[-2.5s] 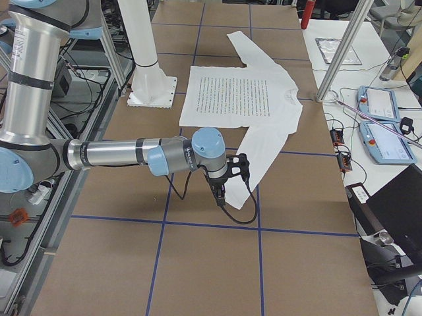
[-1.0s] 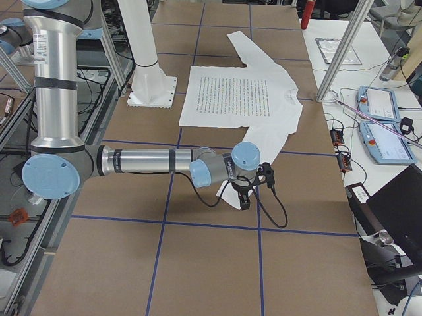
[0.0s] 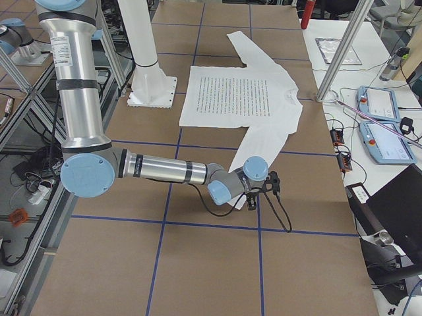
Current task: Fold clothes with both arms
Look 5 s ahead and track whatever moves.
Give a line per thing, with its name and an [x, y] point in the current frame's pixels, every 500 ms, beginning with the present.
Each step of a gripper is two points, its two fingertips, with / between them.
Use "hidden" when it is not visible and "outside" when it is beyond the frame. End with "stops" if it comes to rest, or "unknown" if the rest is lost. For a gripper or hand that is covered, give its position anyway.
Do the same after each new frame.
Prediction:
white long-sleeved printed shirt: [248, 105] [248, 105] [248, 105] [248, 105] [248, 105] [248, 105] [248, 104] [247, 102] [246, 98] [244, 94] [244, 93]
robot's right gripper: [247, 189]/[249, 205] [240, 195]/[242, 211] [237, 199]/[238, 214] [236, 200]/[237, 214] [236, 201]/[237, 214] [237, 202]/[237, 211] [241, 200]/[241, 200] [247, 160]/[247, 160] [259, 107]/[259, 107] [259, 64]/[259, 64] [246, 53]/[246, 54]

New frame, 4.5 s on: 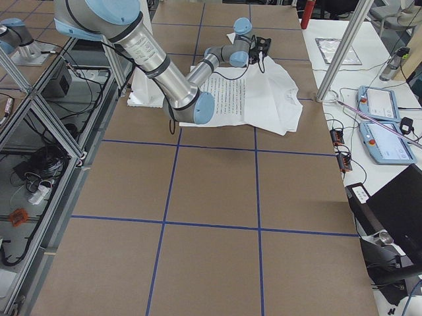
robot's left gripper: outside outside outside outside [242, 5]/[238, 8] [242, 14]/[237, 16] [240, 16]/[237, 19] [242, 21]/[239, 26] [245, 28]/[243, 32] [243, 30]/[241, 33] [241, 29]/[239, 33]
robot's right gripper: [258, 62]/[258, 62] [246, 53]/[246, 54] [246, 54]/[246, 54] [251, 47]/[247, 57] [255, 57]/[249, 69] [250, 76]/[243, 90] [247, 93]/[241, 109] [243, 100]/[237, 117] stops

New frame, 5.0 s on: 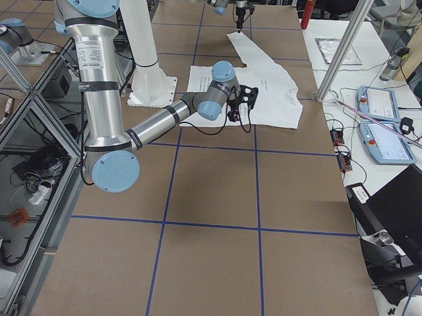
robot's left gripper: [241, 29]/[239, 33] [241, 30]/[239, 34] [240, 31]/[239, 34] [239, 32]/[239, 33] [239, 33]/[239, 33] [242, 33]/[242, 33] [243, 50]/[243, 50] [238, 73]/[238, 73] [237, 98]/[237, 98] [234, 107]/[234, 107] [233, 105]/[235, 106]
robot's right gripper: [243, 103]/[237, 120] [243, 103]/[237, 120] [243, 104]/[237, 121] [243, 104]/[237, 121] [243, 104]/[237, 121] [241, 109]/[236, 126] [235, 121]/[230, 139] [235, 128]/[230, 145] [238, 133]/[233, 151] stops

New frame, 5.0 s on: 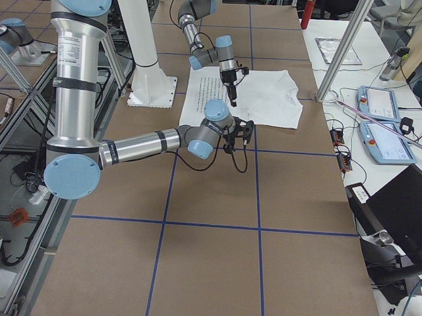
robot's left gripper: [234, 106]/[235, 107] [235, 91]/[236, 92] [239, 73]/[238, 75] [239, 66]/[237, 67] [239, 65]/[237, 67] [238, 64]/[236, 66] [237, 63]/[236, 65] [237, 63]/[236, 65] [237, 63]/[236, 65] [233, 61]/[234, 62] [218, 58]/[219, 61]
robot's right gripper: [239, 132]/[234, 149] [234, 117]/[227, 133] [213, 103]/[205, 117] [194, 109]/[185, 120] [187, 115]/[178, 124] [186, 117]/[178, 125] [186, 118]/[177, 126] [185, 119]/[178, 126] [183, 122]/[181, 123] [183, 120]/[182, 120] [183, 119]/[182, 119]

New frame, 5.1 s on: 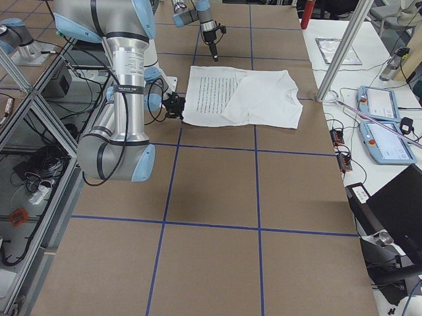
white long-sleeved printed shirt: [241, 98] [241, 98] [241, 98] [241, 98] [241, 98] [241, 98] [241, 97] [240, 96] [240, 96] [243, 95] [251, 95]
robot's left gripper: [216, 59]/[217, 61] [204, 62]/[207, 66] [197, 63]/[200, 68] [194, 64]/[197, 69] [193, 65]/[195, 69] [193, 65]/[193, 65] [192, 63]/[192, 63] [188, 62]/[188, 62] [187, 58]/[187, 58] [201, 57]/[201, 57] [233, 54]/[233, 54]
robot's right gripper: [182, 119]/[182, 119] [183, 119]/[182, 119] [183, 119]/[183, 119] [184, 118]/[183, 119] [184, 118]/[183, 118] [184, 118]/[184, 118] [184, 115]/[184, 116] [182, 113]/[181, 114] [179, 110]/[178, 111] [195, 104]/[194, 104] [226, 100]/[226, 100]

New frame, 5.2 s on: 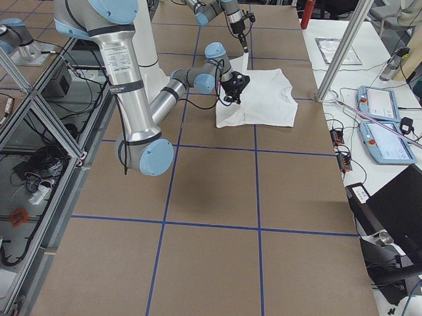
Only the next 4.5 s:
white long-sleeved printed shirt: [255, 95] [259, 96] [263, 96] stops
robot's left gripper: [248, 52]/[248, 52] [266, 54]/[266, 54] [276, 59]/[276, 59] [280, 61]/[280, 61] [280, 62]/[280, 62] [279, 62]/[279, 62] [278, 62]/[278, 62] [278, 60]/[279, 62] stops
robot's right gripper: [240, 103]/[239, 104] [266, 109]/[265, 110] [282, 117]/[282, 117] [288, 119]/[287, 119] [287, 122]/[287, 122] [288, 122]/[287, 122] [288, 121]/[288, 122] [291, 113]/[285, 120] [270, 108]/[264, 116] [250, 114]/[243, 122]

